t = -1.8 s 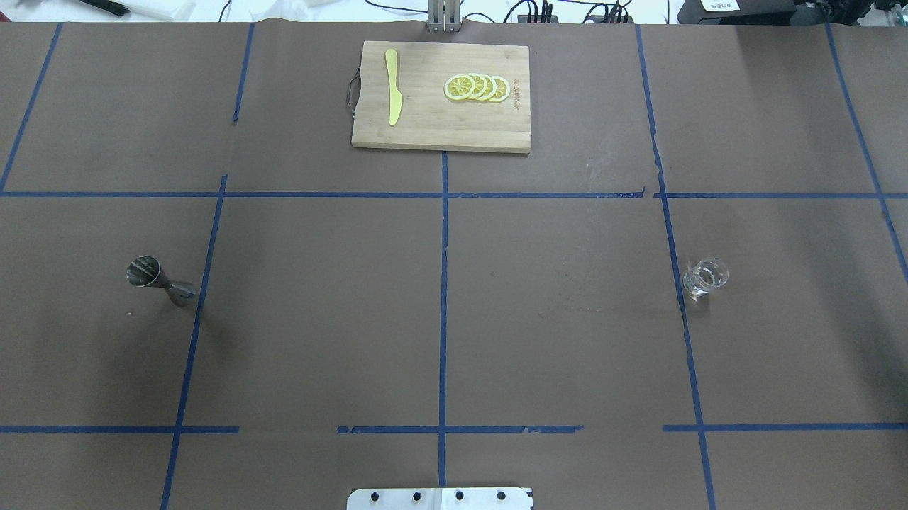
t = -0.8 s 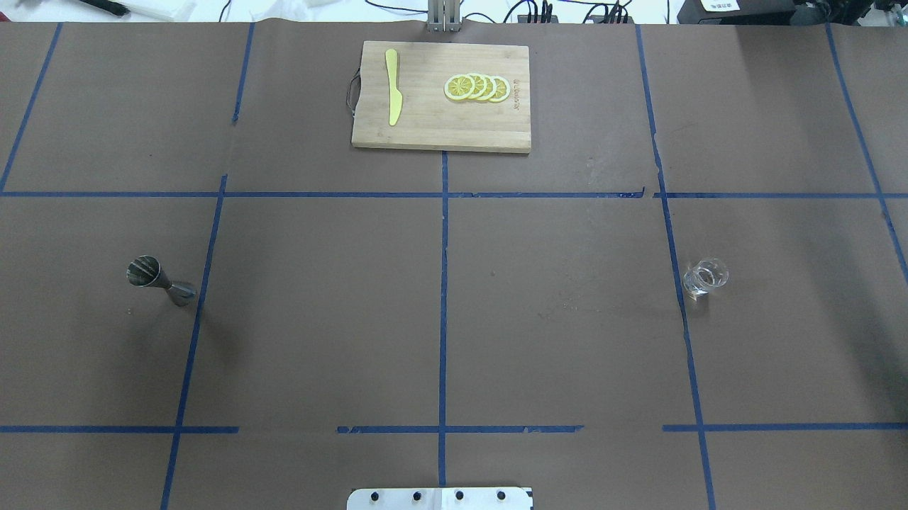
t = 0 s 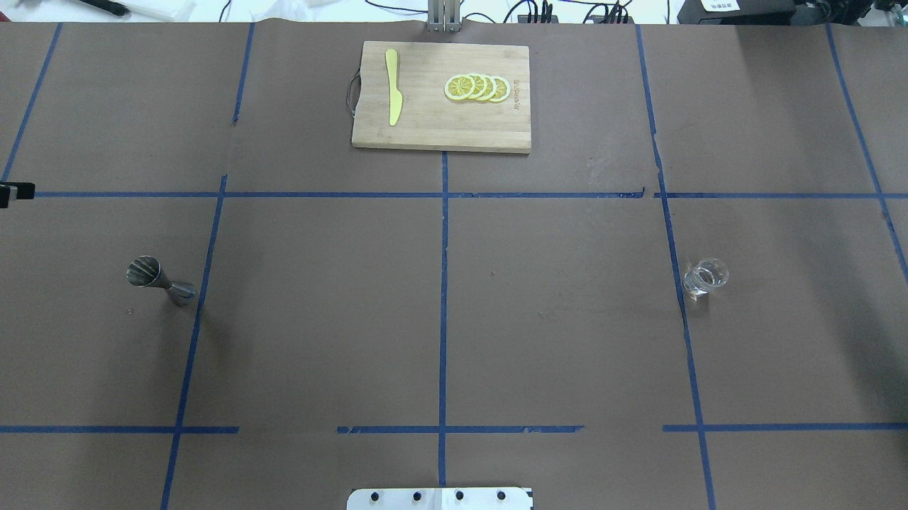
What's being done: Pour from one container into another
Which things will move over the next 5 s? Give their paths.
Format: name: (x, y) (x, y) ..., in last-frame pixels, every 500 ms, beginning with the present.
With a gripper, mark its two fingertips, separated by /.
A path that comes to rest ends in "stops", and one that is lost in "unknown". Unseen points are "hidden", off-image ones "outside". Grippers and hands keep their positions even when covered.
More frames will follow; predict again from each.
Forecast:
robot's left gripper: outside/(37, 191) (74, 207)/(122, 217) (96, 232)/(152, 241) (101, 253)/(158, 256) (105, 268)/(161, 271) (114, 272)/(170, 275) (132, 276)/(186, 280) (140, 277)/(186, 280) (146, 276)/(183, 279) (154, 277)/(182, 279) (168, 280)/(180, 281)

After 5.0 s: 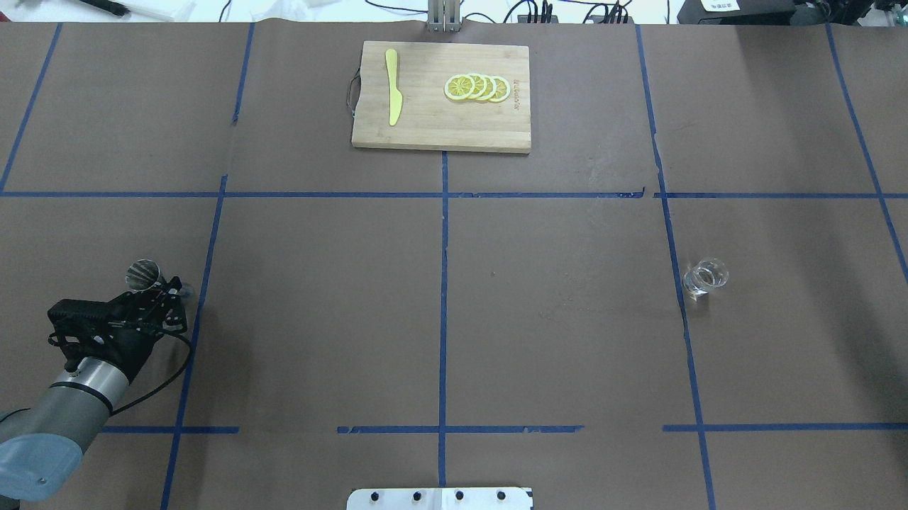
steel jigger: (159, 283) (164, 278) (171, 275) (162, 274) (153, 269) (155, 259) (200, 245) (262, 231) (321, 232) (366, 235) (378, 228)
robot's left gripper: (168, 280)/(180, 281) (173, 276)/(185, 277) (180, 274)/(192, 274) (172, 271)/(184, 272) (162, 267)/(174, 268) (166, 255)/(178, 257) (202, 237)/(214, 239) (270, 222)/(284, 228) (327, 224)/(340, 231) (367, 226)/(380, 234) (386, 217)/(399, 225)
robot's right gripper: outside outside outside outside outside outside outside (843, 195)/(895, 187) (771, 222)/(821, 216) (717, 252)/(769, 252) (701, 274)/(756, 279)

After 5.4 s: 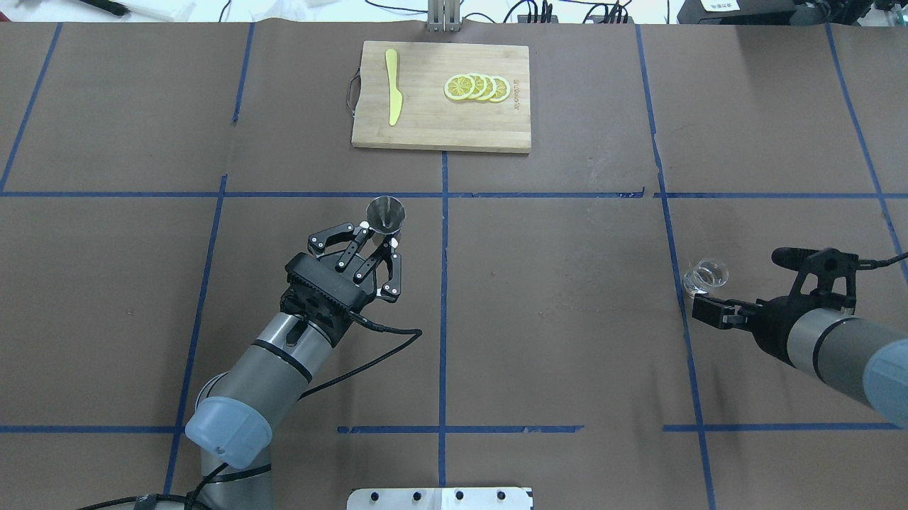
robot's right gripper: (695, 299)/(752, 304) (696, 304)/(754, 304) (698, 291)/(750, 289) (688, 280)/(736, 279) (683, 284)/(730, 283) (684, 289)/(731, 287) (674, 290)/(720, 287) (676, 282)/(721, 279) (678, 281)/(724, 278) (673, 278)/(718, 275) (677, 274)/(712, 273)

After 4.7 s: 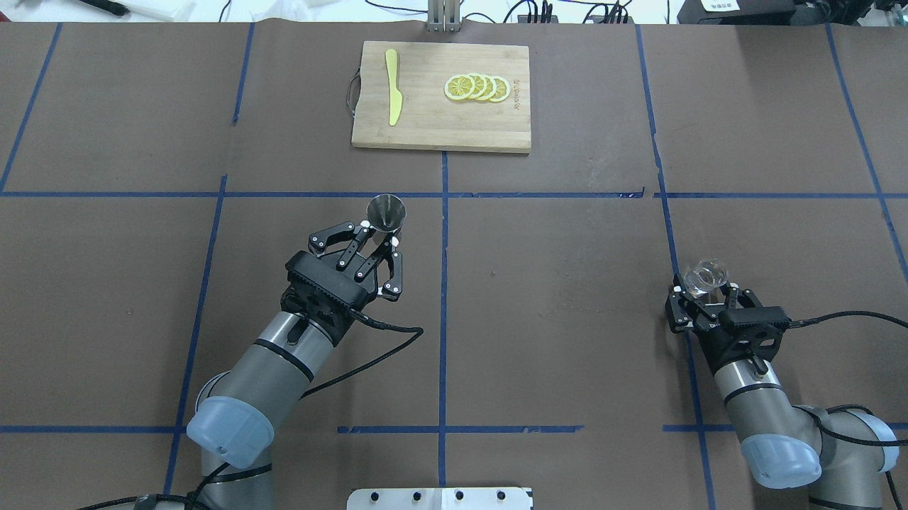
steel jigger: (386, 221) (386, 220) (386, 222) (390, 227) (408, 239) (426, 250) (436, 253) (442, 256) (443, 256) stops
small clear glass beaker: (705, 278) (701, 276) (681, 260) (655, 245) (613, 239) (576, 236) (560, 239) (533, 239) (508, 242) (490, 241) (477, 241)
robot's left gripper: (388, 215)/(400, 223) (388, 214)/(400, 222) (388, 214)/(400, 222) (387, 218)/(399, 227) (407, 233)/(418, 242) (427, 251)/(437, 260) (440, 256)/(450, 265) (447, 260)/(457, 269) stops
robot's right gripper: (674, 277)/(717, 274) (679, 273)/(707, 272) (661, 264)/(690, 262) (629, 241)/(660, 236) (580, 228)/(613, 221) (551, 235)/(584, 227) (532, 237)/(567, 228) (506, 237)/(543, 228) (484, 240)/(521, 229) (467, 239)/(505, 227) (456, 238)/(494, 226)

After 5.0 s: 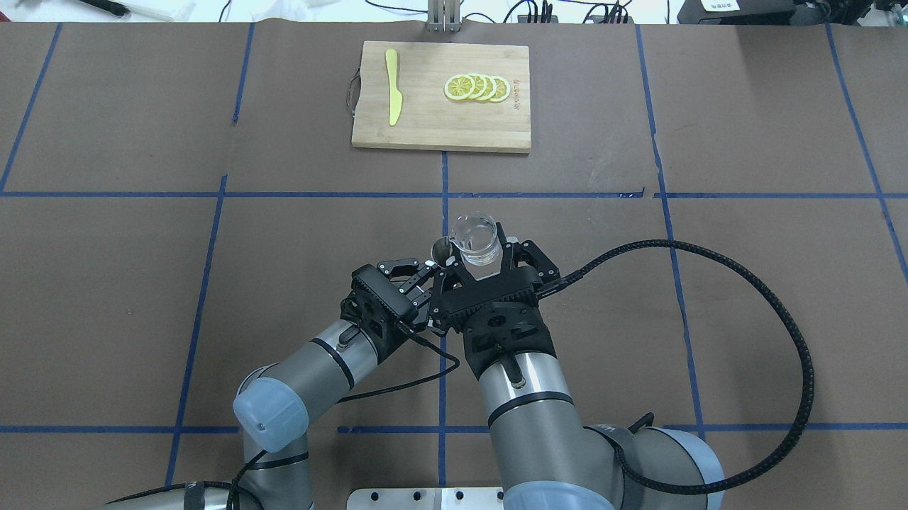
small clear glass beaker: (477, 241) (477, 242) (477, 241) (477, 238) (478, 235) (481, 231) (484, 227) (487, 224) stops
robot's right gripper: (456, 238)/(493, 226) (459, 240)/(495, 225) (462, 241)/(496, 225) (464, 240)/(497, 221) (467, 237)/(498, 217) (474, 236)/(503, 216) (479, 231)/(507, 210) (482, 227)/(508, 205) (483, 225)/(508, 202) stops

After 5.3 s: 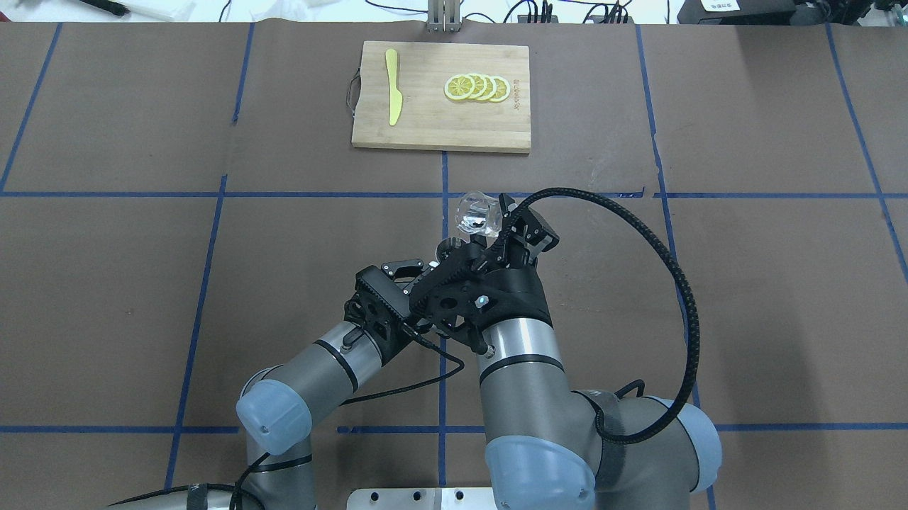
steel jigger: (454, 258) hidden (452, 258) (448, 251) (403, 242) (303, 238) (182, 249) (68, 260) (76, 271) (84, 281) (89, 289)
small clear glass beaker: (480, 217) (472, 210) (494, 203) (553, 214) (603, 228) (626, 236) stops
robot's left gripper: (456, 262)/(466, 271) (457, 262)/(467, 271) (457, 260)/(467, 269) (455, 254)/(465, 263) (419, 242)/(430, 251) (300, 232)/(311, 240) (145, 242)/(158, 249) (78, 254)/(92, 261) (88, 271)/(102, 276) (95, 279)/(108, 283) (106, 290)/(118, 293)
robot's right gripper: (476, 219)/(502, 196) (454, 211)/(488, 193) (473, 206)/(510, 193) (528, 214)/(565, 208) (580, 228)/(614, 223) (603, 236)/(637, 231) stops

